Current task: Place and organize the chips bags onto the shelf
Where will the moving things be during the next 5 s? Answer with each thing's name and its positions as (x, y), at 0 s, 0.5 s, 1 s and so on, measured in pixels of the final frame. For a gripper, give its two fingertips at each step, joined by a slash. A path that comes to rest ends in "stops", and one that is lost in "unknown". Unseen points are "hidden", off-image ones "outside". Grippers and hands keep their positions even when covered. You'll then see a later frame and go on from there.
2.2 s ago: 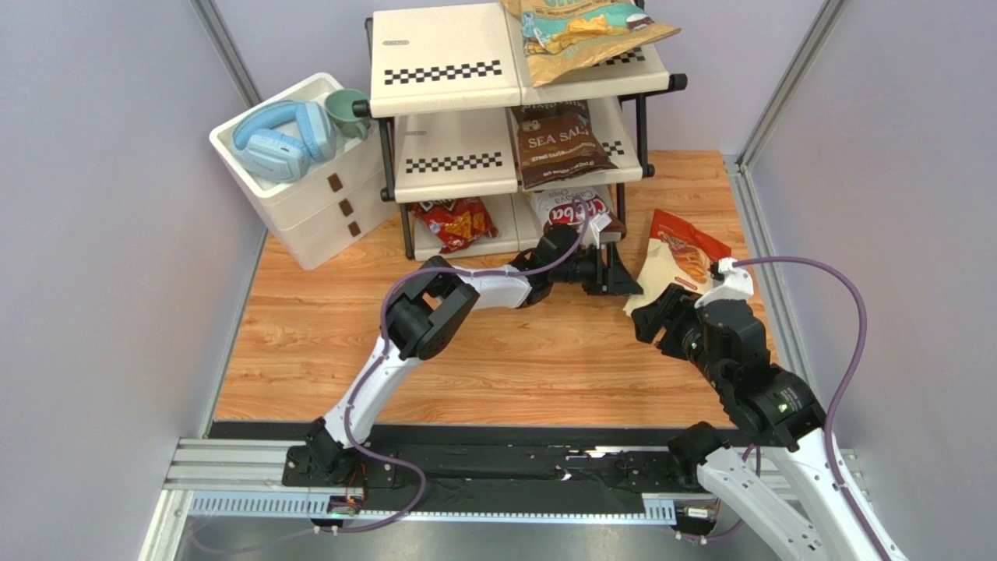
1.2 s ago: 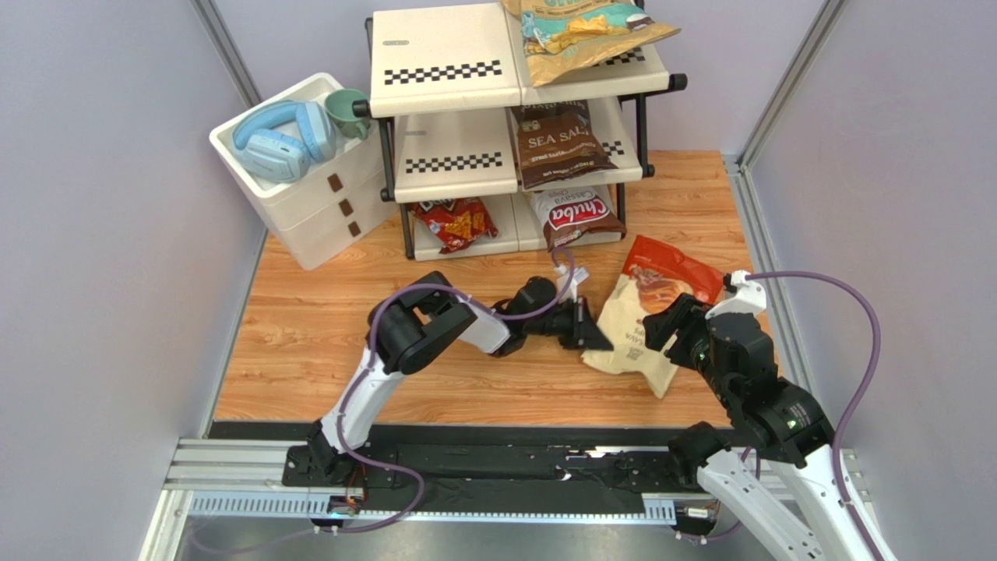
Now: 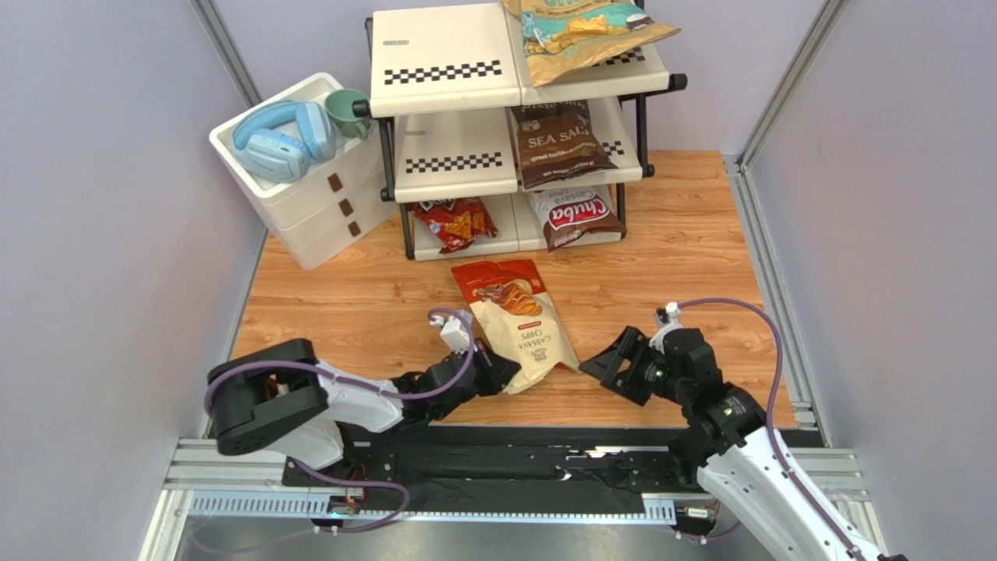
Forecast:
red and cream cassava chips bag: (516, 323) (526, 327) (528, 330) (528, 332) (515, 331) (508, 334) (512, 334) (520, 300) (495, 246) (464, 197) (451, 170)
robot's left gripper: (519, 364)/(519, 364) (534, 369)/(534, 369) (537, 373)/(537, 373) (538, 375)/(538, 375) (534, 375)/(534, 375) (542, 384)/(542, 384) (519, 391)/(528, 391) (488, 390)/(499, 388) (481, 393)/(492, 391) stops
robot's right gripper: (580, 367)/(600, 381) (572, 364)/(587, 381) (563, 362)/(579, 380) (552, 367)/(569, 385) (547, 355)/(563, 373) (545, 357)/(551, 364) (552, 360)/(552, 360) (555, 320)/(555, 320) (542, 259)/(542, 259) (508, 221)/(508, 221) (485, 179)/(485, 179)

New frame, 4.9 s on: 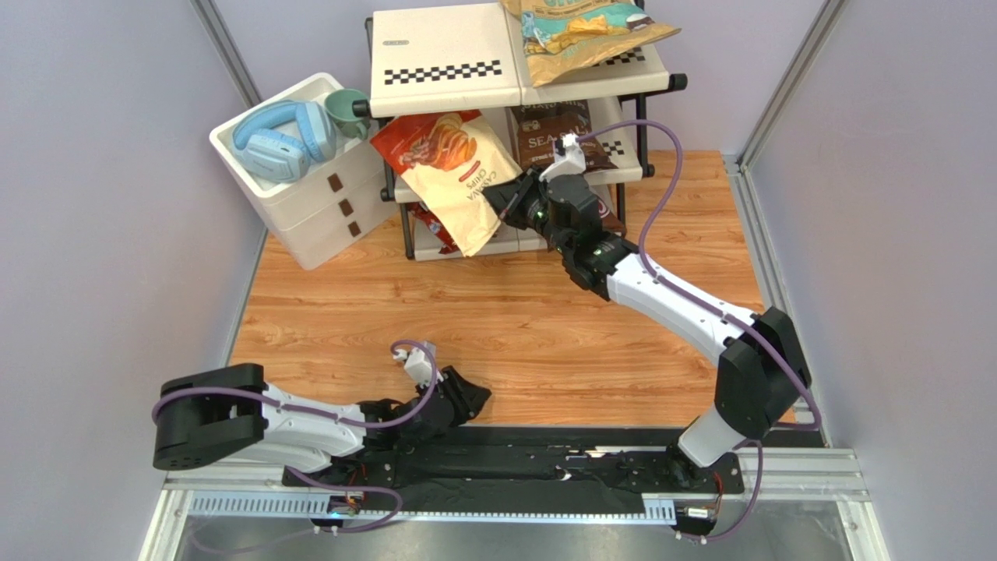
red and cream cassava chips bag: (450, 171) (452, 167) (461, 155) (456, 134) (448, 132) (444, 131) (439, 132) stops
robot's left gripper: (478, 393)/(488, 390) (474, 392)/(485, 389) (474, 392)/(484, 389) (473, 392)/(483, 389) (469, 392)/(479, 388) (468, 391)/(478, 388) (469, 391)/(479, 388) (468, 392)/(477, 388) (466, 392)/(475, 389) (465, 392)/(474, 389) (457, 393)/(467, 390)
robot's right gripper: (490, 189)/(490, 189) (488, 171)/(488, 171) (499, 174)/(500, 174) (481, 156)/(481, 156) (471, 158)/(471, 158) (453, 151)/(469, 170) (460, 161)/(464, 167) (447, 166)/(448, 167) (449, 173)/(449, 173) (447, 168)/(447, 168) (433, 178)/(448, 190)

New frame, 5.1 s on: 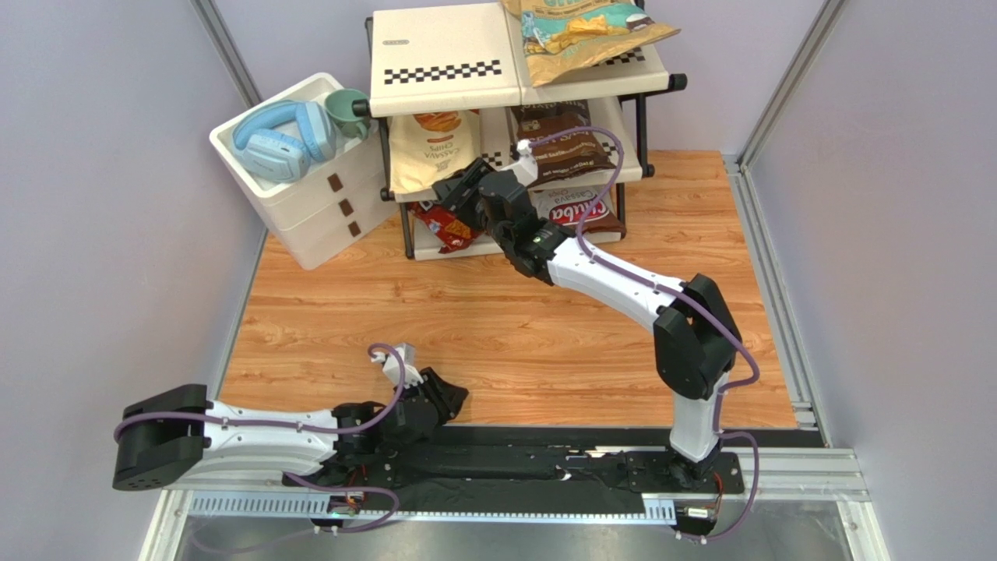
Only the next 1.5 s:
robot's left gripper: (455, 392)/(465, 389) (448, 379)/(465, 376) (453, 340)/(479, 336) (450, 352)/(475, 349)
robot's right gripper: (438, 186)/(456, 198) (472, 212)/(496, 221) (608, 266)/(637, 270) (615, 301)/(644, 310)

